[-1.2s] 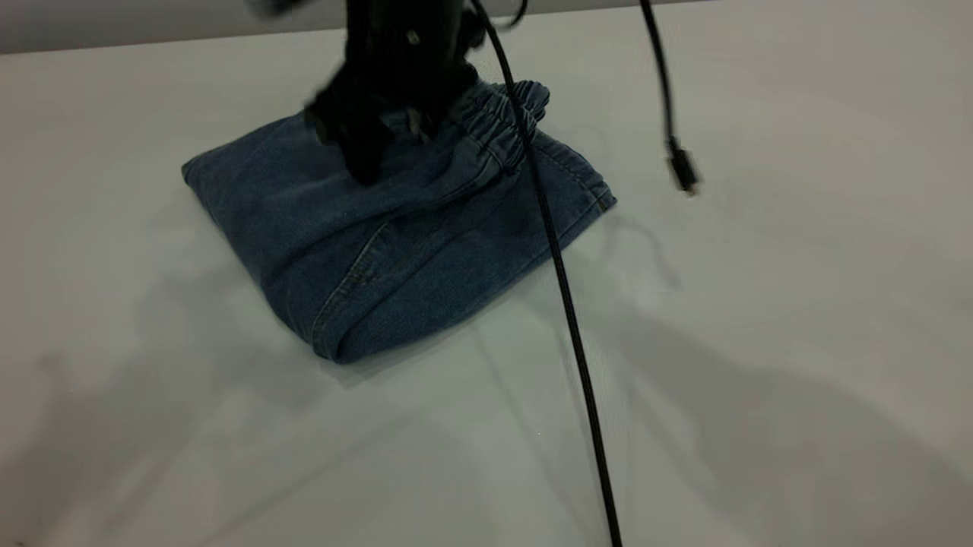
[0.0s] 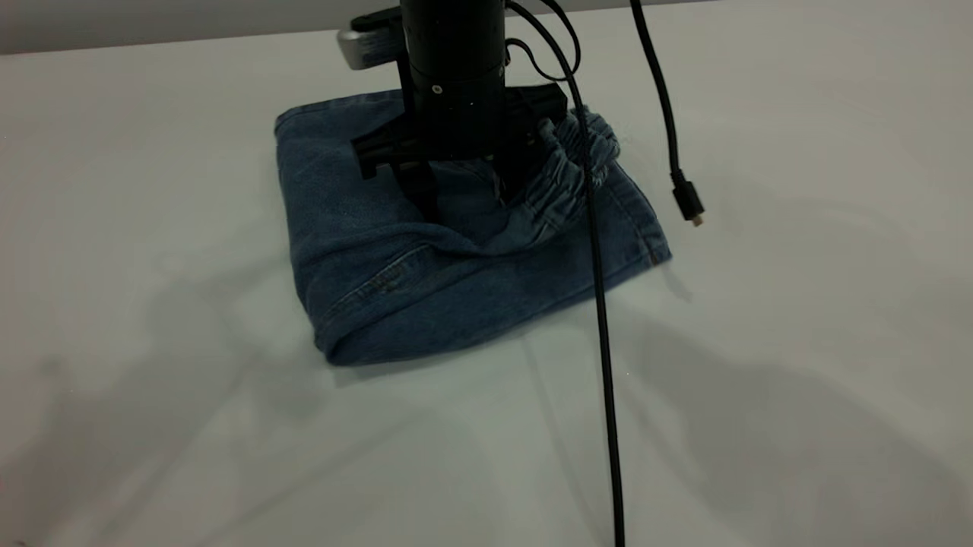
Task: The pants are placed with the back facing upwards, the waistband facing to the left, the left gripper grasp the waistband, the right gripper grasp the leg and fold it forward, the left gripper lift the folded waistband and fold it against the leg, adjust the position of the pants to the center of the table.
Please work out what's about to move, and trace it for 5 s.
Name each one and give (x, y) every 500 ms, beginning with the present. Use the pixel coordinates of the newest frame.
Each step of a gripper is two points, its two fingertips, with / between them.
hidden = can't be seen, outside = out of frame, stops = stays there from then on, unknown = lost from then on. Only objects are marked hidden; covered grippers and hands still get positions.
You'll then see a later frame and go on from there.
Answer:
black robot gripper: (430, 217)/(508, 201) (420, 232)/(499, 220) (383, 111)/(471, 100) outside outside outside outside outside outside outside outside

